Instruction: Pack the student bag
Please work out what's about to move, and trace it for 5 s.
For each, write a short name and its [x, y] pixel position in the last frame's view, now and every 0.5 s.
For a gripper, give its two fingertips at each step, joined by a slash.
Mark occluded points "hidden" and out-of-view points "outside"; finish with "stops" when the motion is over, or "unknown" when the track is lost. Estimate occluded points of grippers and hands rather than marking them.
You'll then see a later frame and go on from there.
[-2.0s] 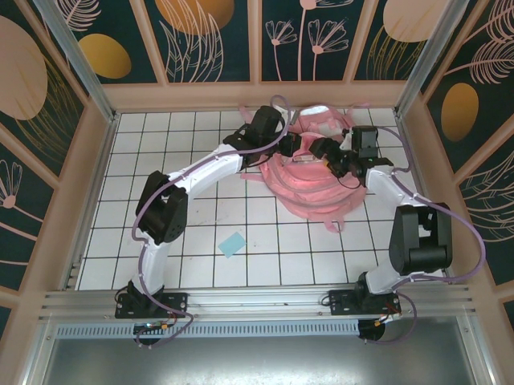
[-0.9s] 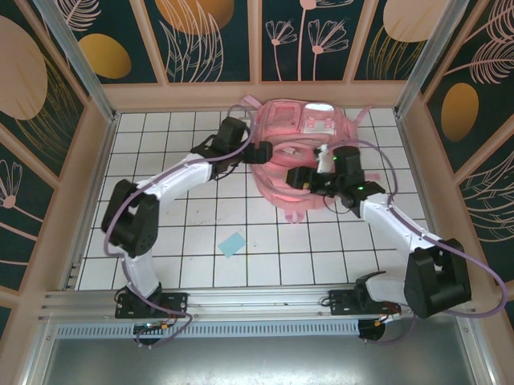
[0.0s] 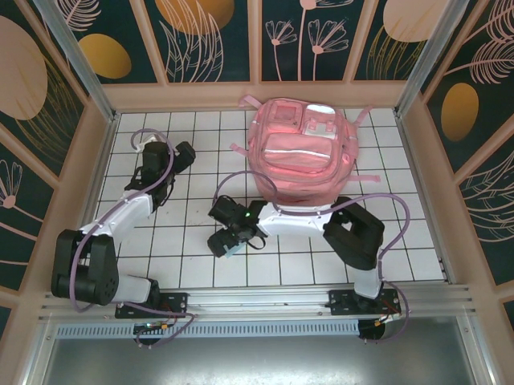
robot's left gripper: [163, 163]/[185, 148] [162, 162]/[183, 146] [163, 162]/[184, 146] [169, 159]/[188, 145] [221, 137]/[239, 136] [275, 163]/[290, 175] [283, 159]/[297, 174] [292, 162]/[292, 163] [298, 146]/[298, 146] [303, 142]/[304, 142] [303, 138]/[304, 138]
robot's right gripper: [218, 246]/[241, 230] [225, 255]/[246, 236] [226, 254]/[241, 240] [233, 235]/[247, 226] [288, 156]/[305, 156] [355, 157]/[368, 166] [357, 161]/[369, 172] [357, 161]/[367, 170] [328, 169]/[335, 177] [307, 147]/[317, 153] [307, 145]/[328, 155]

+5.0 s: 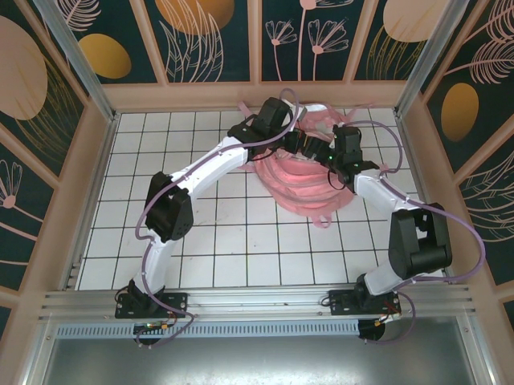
robot's left gripper: [303, 138]/[304, 138] [309, 140]/[309, 140] [280, 137]/[302, 138] [249, 145]/[266, 139] [265, 149]/[265, 149] [259, 171]/[260, 171] [267, 170]/[268, 170] stops
robot's right gripper: [306, 145]/[328, 154] [314, 148]/[337, 158] [337, 156]/[358, 170] [342, 164]/[360, 182] [340, 165]/[357, 182] [334, 143]/[351, 157] [335, 145]/[360, 155] [289, 168]/[307, 171] [275, 176]/[277, 176] [283, 189]/[284, 189] [286, 187]/[299, 184]

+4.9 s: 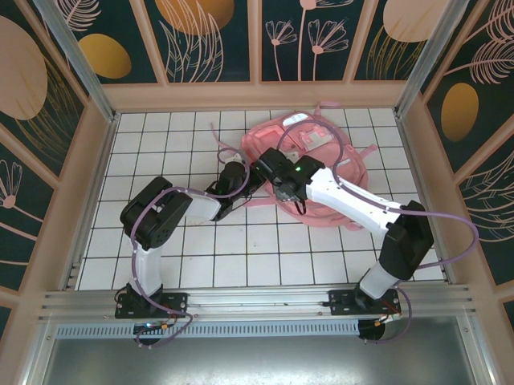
pink backpack: [305, 169] [305, 169] [305, 169] [306, 169] [306, 169] [307, 168] [306, 167] [303, 164] [300, 162] [296, 160] [292, 159]
robot's left gripper: [269, 169]/[269, 168] [269, 169]/[269, 168] [269, 168]/[269, 168] [270, 168]/[270, 168] [270, 168]/[270, 168] [271, 167]/[271, 166] [267, 165]/[267, 165] [261, 148]/[266, 143] [241, 168]/[249, 159] [254, 166]/[254, 166] [247, 164]/[247, 164]
robot's right gripper: [289, 188]/[298, 187] [286, 187]/[297, 183] [291, 183]/[299, 178] [305, 178]/[316, 176] [289, 186]/[300, 188] [294, 194]/[300, 196] [298, 200]/[298, 200] [304, 200]/[304, 200] [262, 167]/[262, 167] [263, 182]/[264, 182] [311, 192]/[311, 192]

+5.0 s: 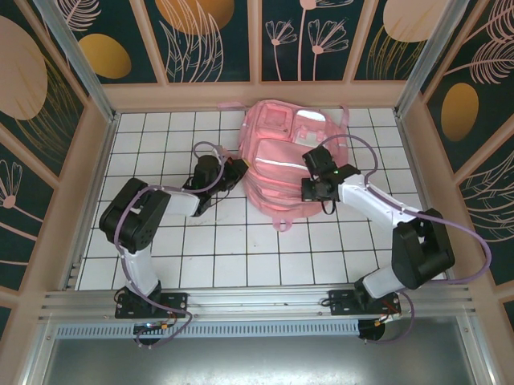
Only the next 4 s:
pink backpack: [292, 159] [287, 152] [275, 148] stops
robot's left gripper: [247, 164]/[247, 164] [236, 147]/[238, 145] [210, 155]/[224, 140] [227, 171]/[233, 162] [237, 168]/[237, 168] [208, 157]/[226, 144] [135, 182]/[164, 170] [127, 187]/[155, 177] [130, 181]/[159, 173]
robot's right gripper: [312, 192]/[312, 192] [295, 183]/[295, 183] [246, 168]/[247, 168] [247, 178]/[247, 178] [281, 182]/[282, 182] [292, 165]/[320, 161] [355, 189]/[382, 198] [351, 173]/[378, 179] [348, 171]/[375, 176]

